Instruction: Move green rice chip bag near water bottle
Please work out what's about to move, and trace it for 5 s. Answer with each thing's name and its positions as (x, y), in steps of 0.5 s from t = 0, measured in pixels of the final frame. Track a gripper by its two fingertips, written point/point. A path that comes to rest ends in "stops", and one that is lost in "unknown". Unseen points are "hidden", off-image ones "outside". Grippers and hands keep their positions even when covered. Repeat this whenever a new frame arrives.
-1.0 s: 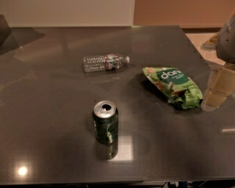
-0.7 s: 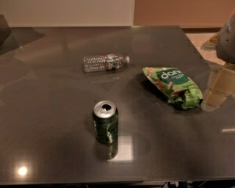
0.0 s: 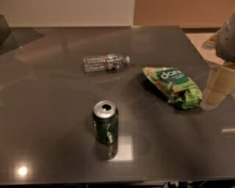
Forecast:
green rice chip bag: (174, 87) (174, 87) (174, 87) (174, 87) (174, 87) (174, 84) (173, 82) (170, 79) (165, 74) (157, 69) (154, 68)
robot gripper: (207, 106)/(234, 95) (198, 100)/(226, 86) (189, 94)/(219, 78) (179, 90)/(211, 74) (168, 89)/(203, 77) (167, 88)/(194, 76) (165, 87)/(186, 76) (164, 83)/(179, 74) (161, 78)/(172, 70) (155, 73)/(165, 66) (153, 71)/(162, 64)

